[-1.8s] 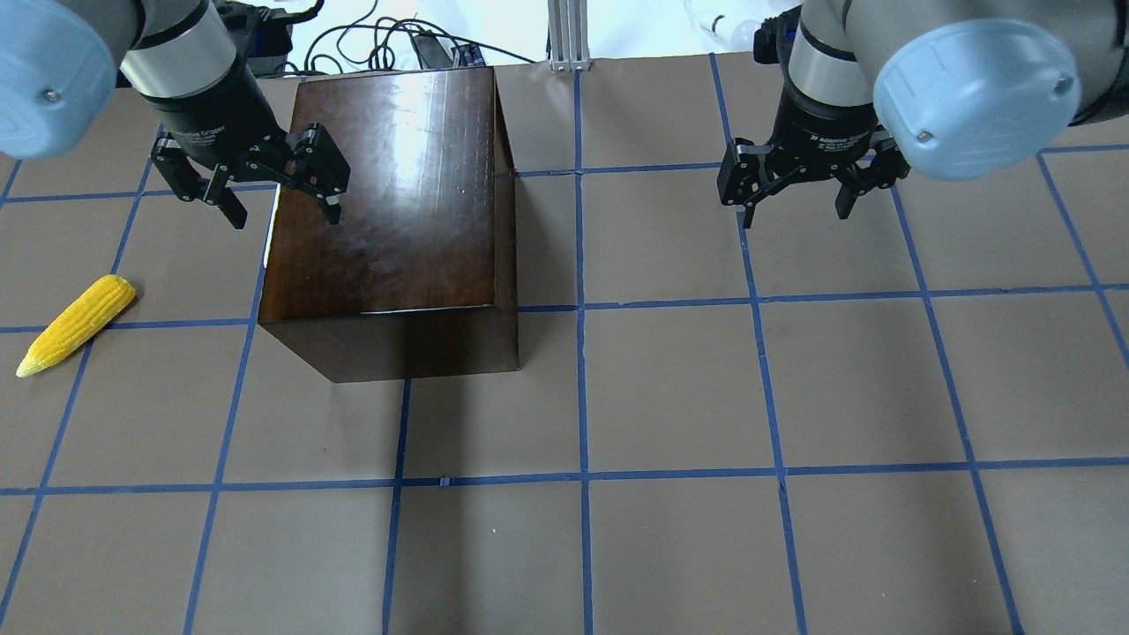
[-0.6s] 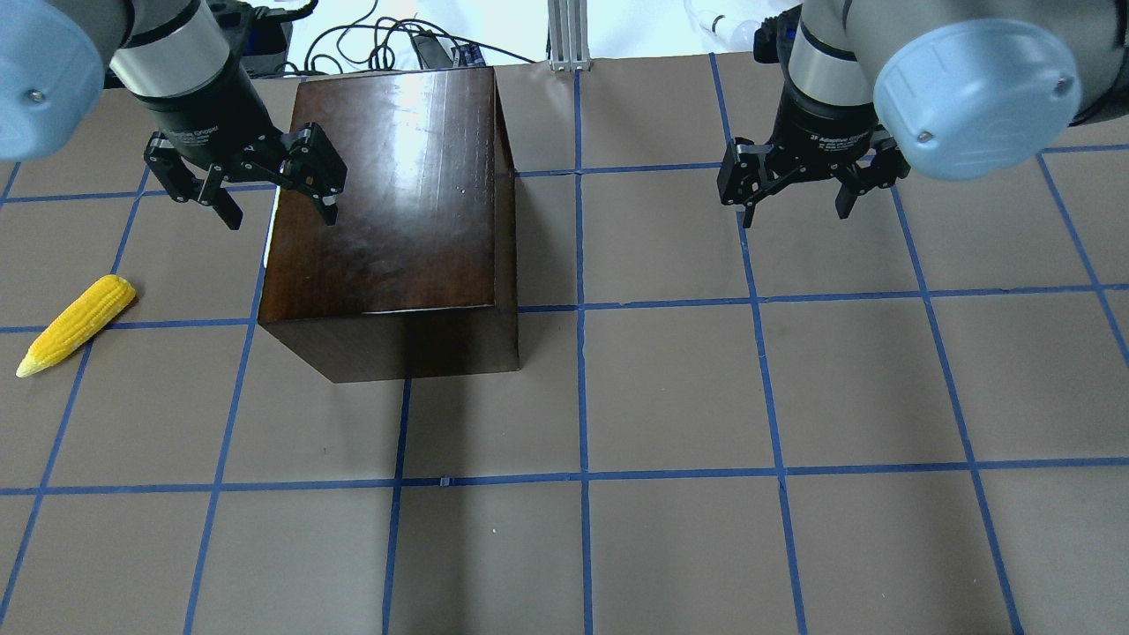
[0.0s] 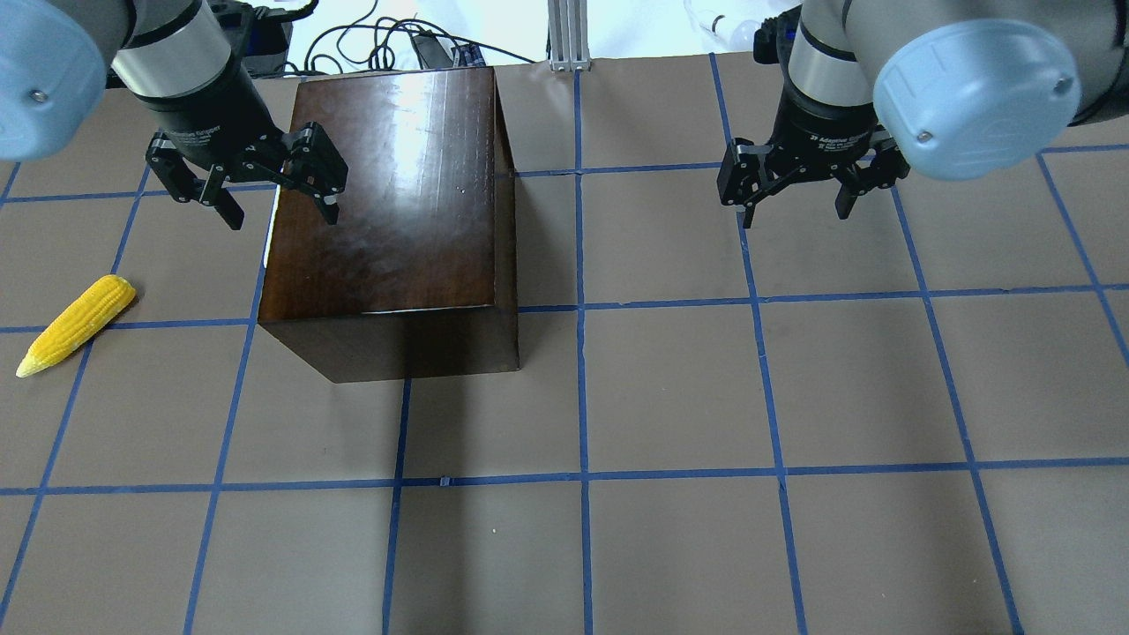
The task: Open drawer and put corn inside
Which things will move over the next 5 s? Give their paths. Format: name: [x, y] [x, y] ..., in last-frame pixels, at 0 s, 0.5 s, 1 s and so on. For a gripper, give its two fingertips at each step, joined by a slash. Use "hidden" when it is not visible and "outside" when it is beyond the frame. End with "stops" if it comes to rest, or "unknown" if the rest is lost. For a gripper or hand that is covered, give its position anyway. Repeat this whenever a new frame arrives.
robot's left gripper: [246, 223]/[333, 218] [246, 223]/[333, 218] [241, 217]/[328, 212] [178, 209]/[266, 196] [96, 200]/[181, 182] [91, 191]/[166, 181] [150, 194]/[209, 189] [199, 198]/[250, 190] [222, 214]/[271, 207] [236, 219]/[283, 211] [245, 225]/[289, 217]

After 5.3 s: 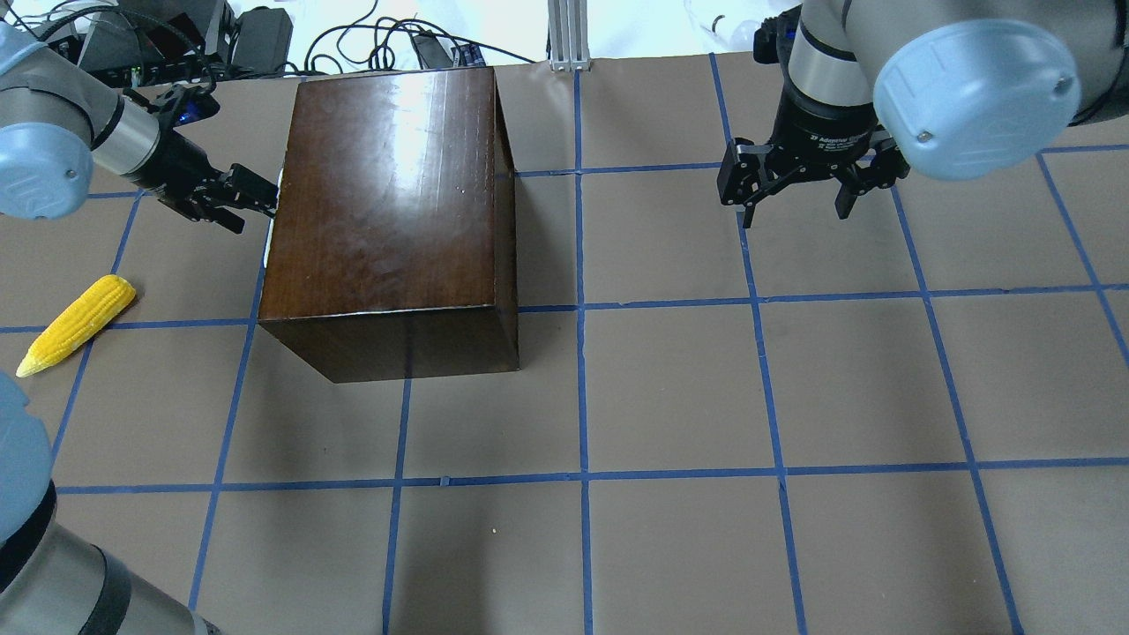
wooden drawer with white handle: [367, 222] [360, 222] [349, 223] [335, 225] [320, 226] [305, 228] [297, 226] [282, 227] stops
robot's left gripper: [246, 228]/[290, 221] [237, 228]/[281, 224] [223, 227]/[268, 226] [205, 229]/[250, 230] [191, 226]/[235, 229] [181, 229]/[224, 232] [176, 221]/[218, 226] [158, 223]/[199, 231] [151, 224]/[192, 232] [134, 216]/[177, 223] [62, 208]/[112, 221]

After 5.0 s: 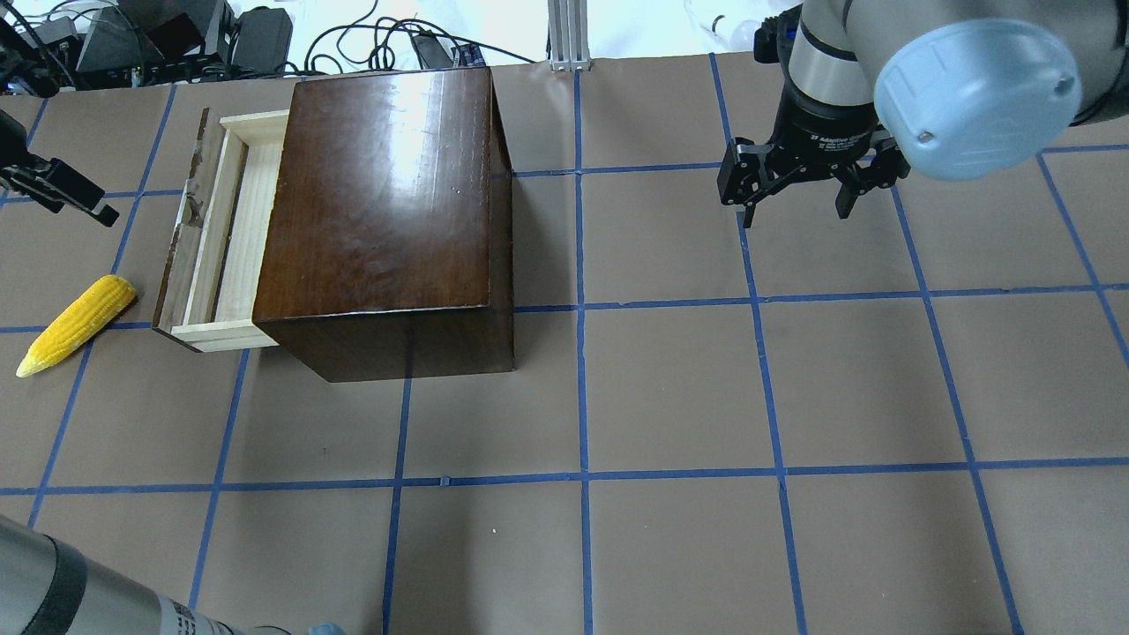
yellow corn cob: [78, 323] [78, 323] [78, 323] [78, 323] [78, 323] [72, 319] [63, 313] [51, 258] [40, 196] [82, 142] [168, 134]
robot's left gripper: [61, 209]/[111, 221] [18, 248]/[61, 266] [38, 282]/[80, 304] [57, 299]/[95, 324] [51, 304]/[87, 332] [58, 313]/[92, 340] [61, 319]/[77, 332] [30, 276]/[43, 284] [32, 204]/[48, 210] [76, 149]/[94, 150] [161, 145]/[180, 142]

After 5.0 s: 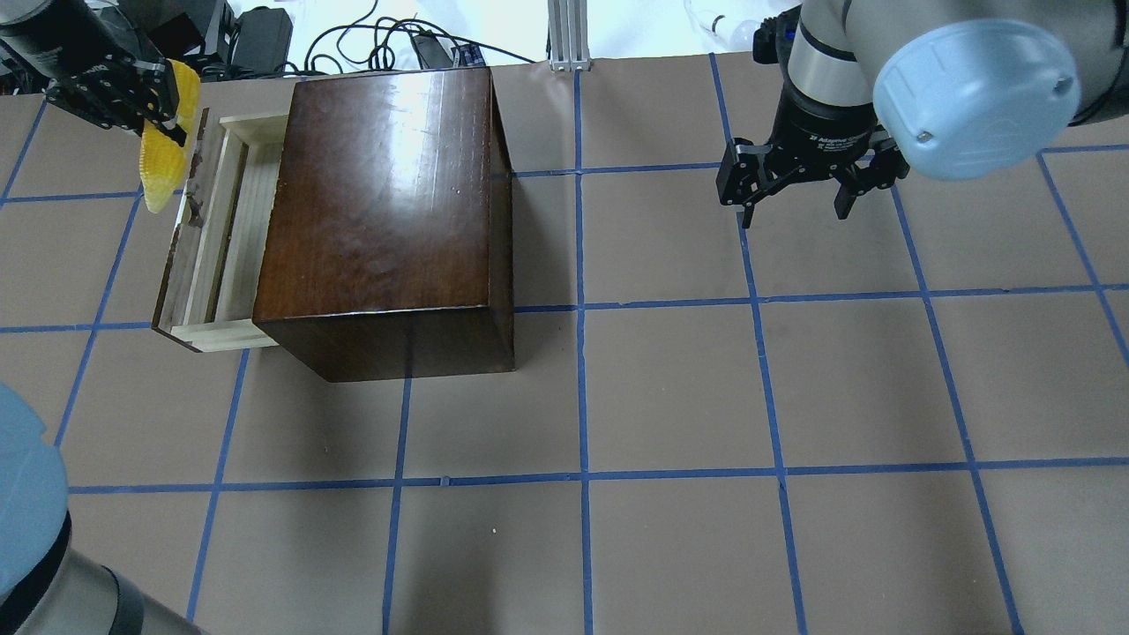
yellow corn cob: [169, 134] [206, 168] [233, 192] [238, 197] [236, 220] stops
robot's left gripper: [162, 146]/[181, 143] [215, 185]/[232, 181] [230, 206]/[247, 203] [232, 207]/[253, 203] [202, 192]/[264, 180] [160, 150]/[230, 135] [178, 121]/[261, 109] [233, 154]/[318, 145] [255, 185]/[342, 177] [258, 213]/[346, 206] [262, 218]/[348, 211]

